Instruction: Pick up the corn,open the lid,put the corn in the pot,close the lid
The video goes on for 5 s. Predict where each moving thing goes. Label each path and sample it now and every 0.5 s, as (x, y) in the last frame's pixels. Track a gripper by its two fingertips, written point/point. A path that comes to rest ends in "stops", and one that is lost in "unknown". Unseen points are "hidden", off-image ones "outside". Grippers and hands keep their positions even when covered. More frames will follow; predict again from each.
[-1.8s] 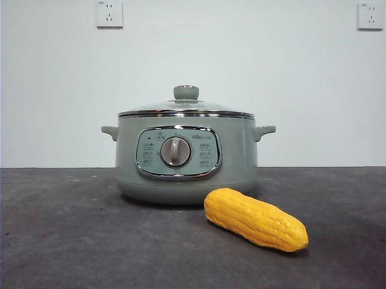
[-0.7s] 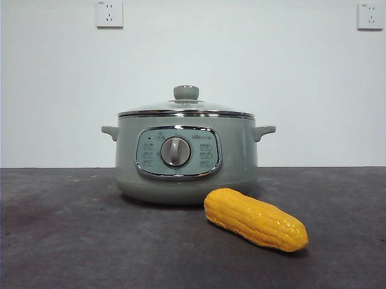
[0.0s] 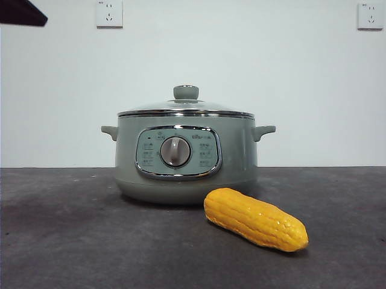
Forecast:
yellow corn cob: (256, 220) (256, 220) (256, 220) (257, 220) (283, 183) (335, 89) (360, 33) (365, 30) (365, 30) (362, 29) (345, 27)
glass pot lid with knob: (186, 106) (186, 106) (186, 106) (186, 106) (186, 106) (186, 106) (186, 106) (186, 106) (186, 106) (186, 106) (180, 97)
left gripper: (46, 22)/(63, 0) (41, 42)/(56, 0) (37, 55)/(51, 0) (36, 57)/(51, 0) (47, 35)/(65, 0) (93, 24)/(118, 11) (149, 57)/(182, 38) (170, 79)/(209, 68) (173, 100)/(211, 93) (175, 99)/(204, 95) (170, 89)/(192, 85)
right gripper: outside outside (226, 197)/(289, 194) (229, 229)/(276, 219) (263, 190)/(290, 182) (318, 95)/(342, 91) (349, 36)/(372, 37) (354, 33)/(377, 34) (354, 32)/(377, 34) (349, 32)/(373, 33) (328, 30)/(354, 29)

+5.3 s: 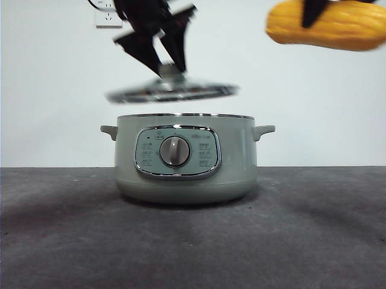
yellow corn cob: (328, 24) (201, 48) hidden hidden hidden hidden hidden hidden hidden hidden hidden
glass pot lid with knob: (172, 88) (90, 73) (52, 74) (47, 74) (65, 75) (114, 72) (164, 79) (185, 98) (188, 104) stops
left gripper: (163, 76)/(184, 72) (84, 58)/(107, 60) (45, 62)/(69, 63) (39, 63)/(63, 63) (56, 62)/(81, 62) (105, 57)/(129, 58) (153, 63)/(179, 63) (173, 86)/(199, 84) (177, 96)/(202, 94) (176, 98)/(201, 96) (176, 99)/(201, 97)
right gripper: (306, 27)/(335, 25) (190, 51)/(215, 47) (192, 127)/(213, 125) (187, 151)/(210, 150) (193, 117)/(213, 117) (226, 39)/(239, 46) (301, 6)/(313, 15) (378, 17)/(385, 15) outside outside outside

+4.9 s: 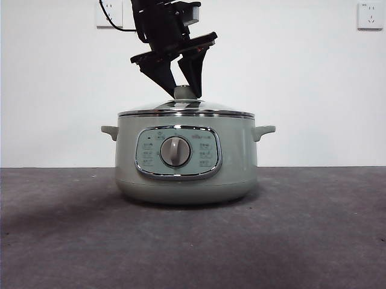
left gripper: (176, 99)/(200, 98) (176, 100)/(213, 96) outside outside outside outside outside outside outside outside outside

